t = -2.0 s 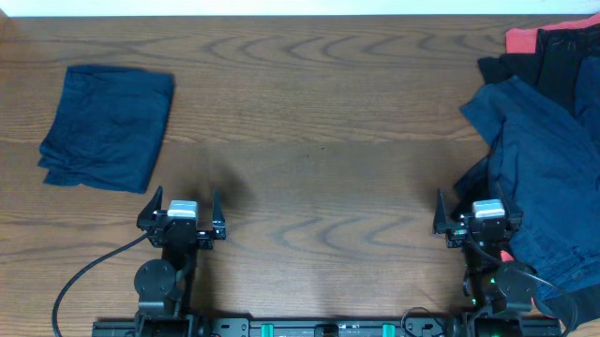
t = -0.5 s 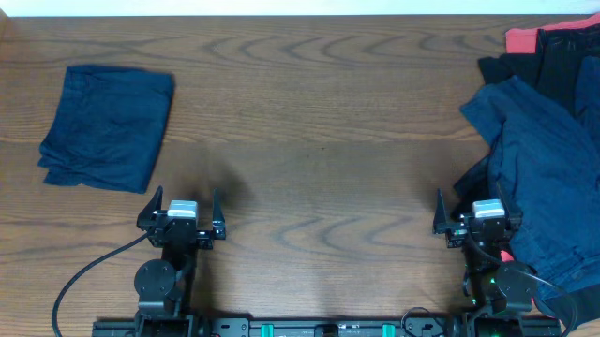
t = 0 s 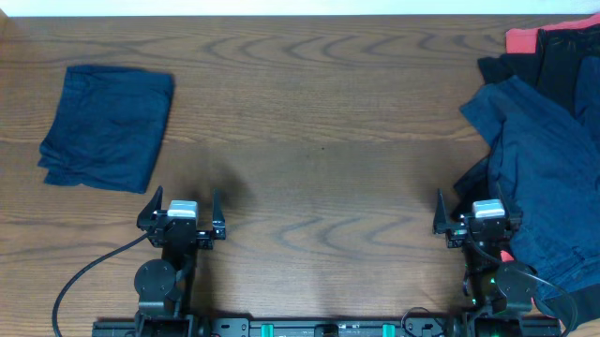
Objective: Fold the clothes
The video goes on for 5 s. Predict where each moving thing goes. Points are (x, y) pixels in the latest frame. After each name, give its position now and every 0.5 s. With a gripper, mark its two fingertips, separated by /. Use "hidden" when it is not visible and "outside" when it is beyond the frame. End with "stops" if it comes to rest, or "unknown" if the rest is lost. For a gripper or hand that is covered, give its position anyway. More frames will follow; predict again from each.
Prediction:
robot's left gripper: (163, 188)/(215, 192) (165, 188)/(216, 192) (193, 196)/(238, 203) (191, 180)/(237, 184) (199, 186)/(243, 190) stops
robot's right gripper: (440, 190)/(495, 183) (440, 188)/(492, 185) (445, 178)/(498, 177) (439, 138)/(490, 134) (445, 103)/(491, 93) (456, 116)/(499, 108) (472, 115)/(492, 112) (481, 115)/(481, 115) (496, 81)/(496, 81) (459, 104)/(490, 99) (469, 108)/(491, 105)

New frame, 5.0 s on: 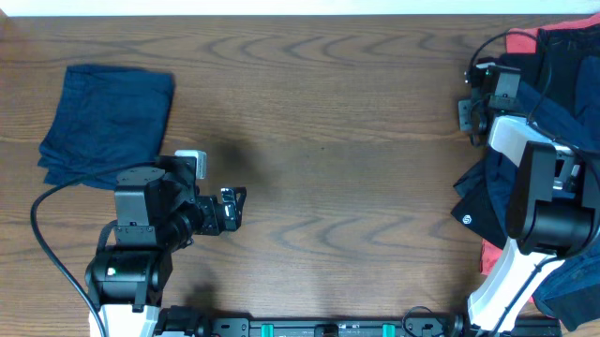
navy blue shorts: (550, 178) (547, 175) (492, 144) (446, 137) (443, 137) (443, 137) (443, 137) (440, 135) (392, 130) (294, 131) (290, 132)
robot's left gripper: (201, 186)/(245, 191) (201, 186)/(245, 191) (201, 186)/(245, 191) (201, 183)/(245, 188) (249, 179)/(289, 183) (332, 203)/(368, 196) (378, 223)/(405, 207) (391, 223)/(391, 222) (281, 161)/(282, 161) (194, 168)/(215, 136) (259, 210)/(283, 198)
robot's right gripper: (469, 108)/(491, 105) (472, 113)/(472, 113) (327, 46)/(331, 44) (364, 79)/(412, 67) (443, 99)/(496, 99) (455, 106)/(508, 111) (454, 106)/(507, 112) (454, 107)/(507, 113) (468, 112)/(521, 121) (470, 122)/(509, 127) (488, 146)/(490, 146)

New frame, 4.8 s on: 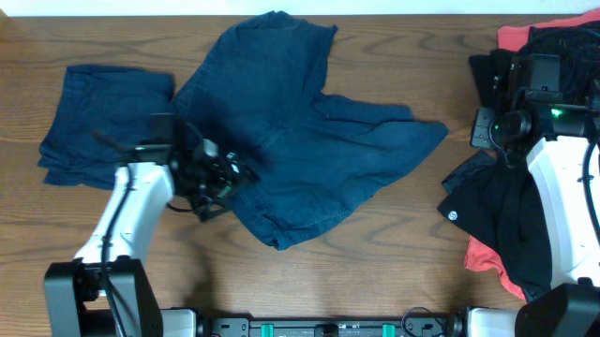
navy blue shorts: (291, 132) (289, 132) (289, 132) (289, 132) (289, 132) (289, 132) (289, 132) (289, 132) (290, 132) (340, 140) (338, 141)
black garment with white logo: (534, 166) (534, 166) (535, 165) (546, 162) (564, 157) stops
coral red garment: (537, 155) (537, 155) (537, 155) (545, 158) (561, 166) (566, 170) stops
robot's left gripper: (231, 204)/(260, 179) (278, 222)/(298, 215) (285, 219)/(306, 213) (281, 232)/(302, 224) (273, 243)/(295, 235) (243, 249)/(265, 239) (239, 245)/(261, 236) (238, 245)/(261, 236) (238, 245)/(260, 236) (260, 244)/(281, 234) (305, 234)/(328, 226)
robot's right gripper: (491, 134)/(491, 134) (480, 168)/(480, 168) (475, 184)/(475, 184) (520, 185)/(522, 186) (583, 219)/(588, 223) (502, 131)/(528, 145) (441, 145)/(465, 156) (422, 129)/(439, 138) (444, 128)/(444, 128) (500, 134)/(500, 134) (496, 142)/(496, 142)

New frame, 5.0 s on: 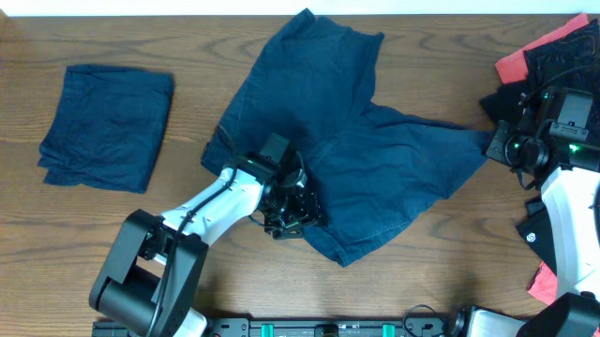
navy blue shorts: (338, 141) (338, 141) (338, 141) (338, 141) (338, 141) (331, 148) (322, 156) (314, 158) (307, 145) (295, 146) (286, 148)
robot's left gripper: (305, 234)/(328, 226) (324, 250)/(348, 241) (334, 271)/(359, 259) (345, 268)/(369, 249) (344, 271)/(366, 251) (350, 259)/(350, 259) (296, 254)/(297, 254) (247, 249)/(248, 249) (207, 196)/(208, 195) (189, 169)/(191, 167) (165, 175)/(184, 148)
robot's right gripper: (496, 142)/(496, 142) (496, 140)/(496, 140) (496, 139)/(496, 139) (496, 139)/(496, 139) (496, 139)/(496, 139) (498, 140)/(498, 140) (506, 162)/(506, 162) (478, 132)/(478, 132) (410, 45)/(410, 45) (369, 50)/(369, 50) (348, 63)/(387, 56)

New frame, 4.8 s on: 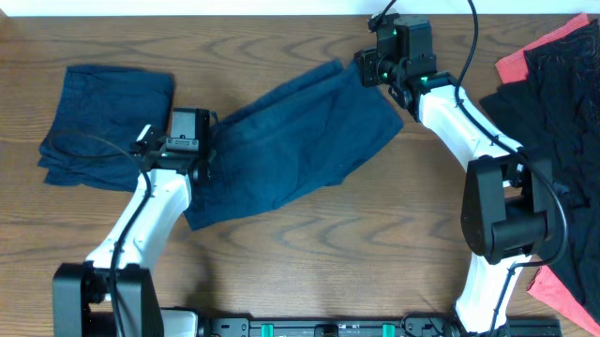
navy blue shorts: (287, 148) (285, 148) (283, 148) (281, 148) (286, 148) (313, 147) (326, 150) (328, 149) (335, 148) (326, 152) (302, 154)
robot's left gripper: (180, 170)/(192, 153) (144, 168)/(167, 142) (163, 171)/(186, 149) (177, 164)/(198, 144) (181, 176)/(203, 157) (204, 159)/(226, 142) (196, 194)/(227, 169) (210, 209)/(239, 181) (247, 189)/(248, 189) (237, 188)/(238, 188) (227, 147)/(228, 146)
robot's right gripper: (355, 56)/(373, 53) (394, 78)/(435, 80) (384, 124)/(417, 129) (366, 132)/(386, 135) (394, 145)/(394, 145) (428, 156)/(428, 156) (428, 133)/(462, 139) (431, 115)/(466, 121) (414, 111)/(444, 112) (373, 108)/(373, 108) (301, 173)/(301, 173)

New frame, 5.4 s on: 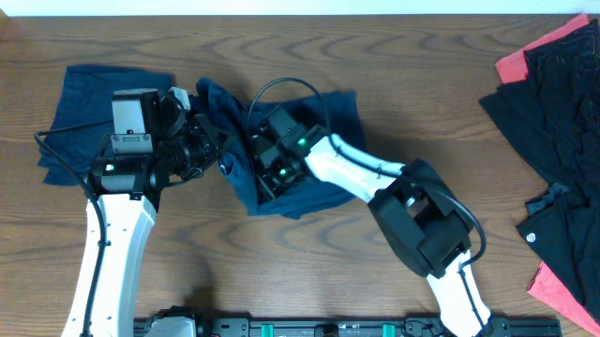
navy blue shorts: (291, 153) (284, 157) (286, 156) (287, 150) (297, 146) (307, 146) (308, 147) (308, 148) (308, 149) (308, 154) (307, 161)
robot's left gripper: (230, 134)/(230, 134) (230, 130)/(230, 130) (227, 129)/(228, 128) (227, 119)/(228, 118) (255, 110)/(256, 109) (321, 130)/(322, 130) (323, 131)/(335, 125) (311, 124)/(327, 116) (263, 113)/(282, 107) (255, 158)/(273, 153) (256, 214)/(275, 208)
robot's right gripper: (256, 193)/(256, 193) (267, 191)/(267, 191) (355, 140)/(355, 140) (354, 158)/(354, 158) (352, 160)/(352, 160) (353, 161)/(353, 161) (353, 162)/(353, 162) (367, 158)/(367, 158) (387, 109)/(387, 109) (345, 164)/(345, 164) (342, 178)/(342, 178)

